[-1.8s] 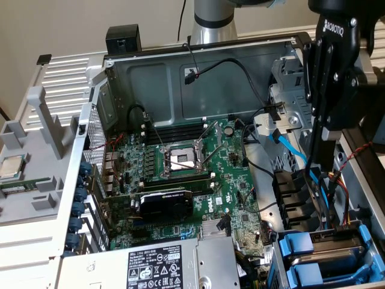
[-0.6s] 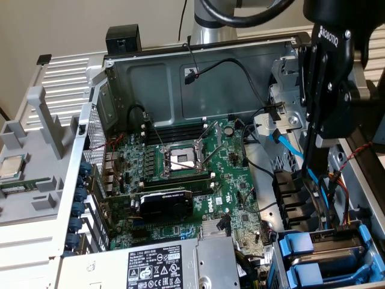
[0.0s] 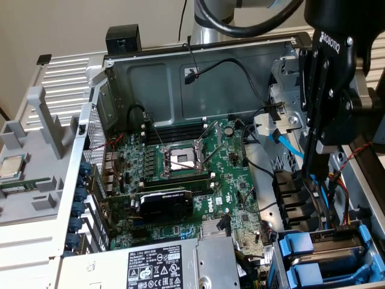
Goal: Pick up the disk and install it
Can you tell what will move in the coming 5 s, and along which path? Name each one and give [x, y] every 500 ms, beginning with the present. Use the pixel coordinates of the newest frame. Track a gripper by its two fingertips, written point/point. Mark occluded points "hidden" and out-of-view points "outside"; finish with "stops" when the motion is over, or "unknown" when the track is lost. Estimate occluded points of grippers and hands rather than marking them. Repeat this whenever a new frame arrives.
black two-finger gripper: [310, 173]/[320, 180] [310, 175]/[320, 182] [311, 178]/[321, 185] [312, 180]/[322, 187] [313, 182]/[324, 190] [315, 185]/[325, 192] [316, 187]/[326, 194] [318, 189]/[328, 196] [320, 191]/[329, 198] stops

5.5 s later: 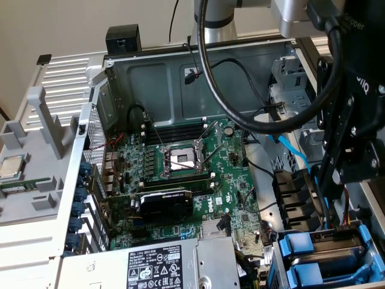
black two-finger gripper: [321, 192]/[331, 199] [322, 194]/[331, 201] [322, 195]/[331, 202] [323, 197]/[332, 204] [323, 199]/[332, 206] [324, 204]/[333, 211] [325, 209]/[334, 216] [326, 214]/[334, 222] stops

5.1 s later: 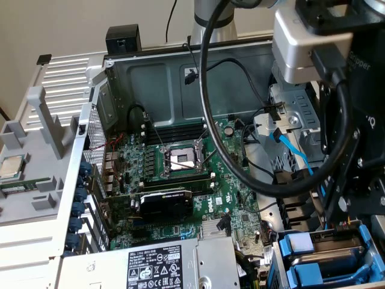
black two-finger gripper: [327, 214]/[335, 222] [324, 216]/[332, 223] [322, 213]/[330, 220] [321, 213]/[330, 220] [321, 216]/[330, 223] [323, 216]/[332, 223] [324, 218]/[333, 225] [325, 222]/[333, 229] [323, 224]/[332, 231] stops

